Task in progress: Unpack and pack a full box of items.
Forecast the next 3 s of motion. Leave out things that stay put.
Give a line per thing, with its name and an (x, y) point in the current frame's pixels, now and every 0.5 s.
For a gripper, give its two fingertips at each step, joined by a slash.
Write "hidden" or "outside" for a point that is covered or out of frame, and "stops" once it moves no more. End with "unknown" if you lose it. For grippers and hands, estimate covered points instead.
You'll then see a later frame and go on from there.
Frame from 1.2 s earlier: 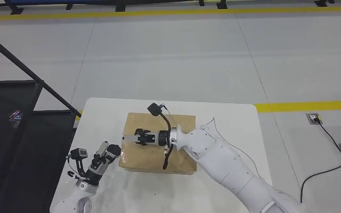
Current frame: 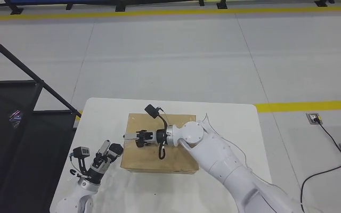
robot's left gripper: (120, 146)/(107, 141) (122, 145)/(110, 140) (122, 146)/(110, 141) (121, 146)/(109, 142) (119, 145)/(106, 140) (106, 142)/(88, 140) (102, 142)/(82, 142)
robot's right gripper: (124, 136)/(139, 141) (136, 134)/(148, 139) (147, 134)/(161, 139) (162, 130)/(175, 138) (173, 127)/(185, 137) (196, 125)/(201, 132) (200, 126)/(203, 132)

